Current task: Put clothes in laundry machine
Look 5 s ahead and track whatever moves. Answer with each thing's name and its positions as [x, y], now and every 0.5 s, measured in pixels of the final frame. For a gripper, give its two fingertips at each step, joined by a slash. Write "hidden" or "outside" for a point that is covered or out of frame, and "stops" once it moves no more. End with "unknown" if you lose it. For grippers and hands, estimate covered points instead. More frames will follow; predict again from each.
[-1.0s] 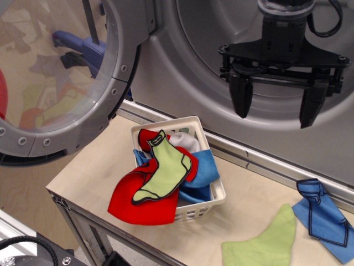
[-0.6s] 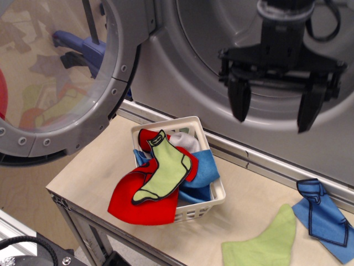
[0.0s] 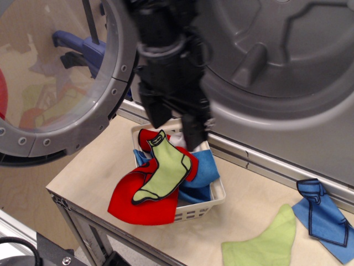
green sock with black outline: [165, 169] [166, 170] [171, 176] [176, 182] [200, 151] [230, 110] [260, 69] [281, 52] [296, 50] [292, 54] [292, 53]
large red cloth: [150, 191] [152, 191] [160, 188] [167, 185] [190, 158] [217, 124] [244, 90] [263, 73] [277, 68] [278, 78] [278, 78]
blue rectangular cloth: [181, 173] [181, 174] [177, 179] [174, 183] [190, 161] [210, 133] [231, 104] [252, 93] [275, 93] [275, 100] [275, 100]
small red garment with black outline: [155, 145] [155, 146] [157, 149] [159, 152] [162, 151] [165, 149] [168, 147] stops
white cloth: [177, 150] [177, 150] hidden hidden hidden hidden [186, 151] stops
black robot gripper: [157, 127]/[192, 150] [157, 148]/[180, 168] [164, 165]/[180, 178] [171, 182]/[180, 188] [195, 146]/[203, 151] [224, 98]/[232, 102] [252, 50]/[261, 52] [274, 29]/[283, 32] [291, 27]/[301, 30] [274, 30]/[306, 45] [255, 52]/[294, 71]

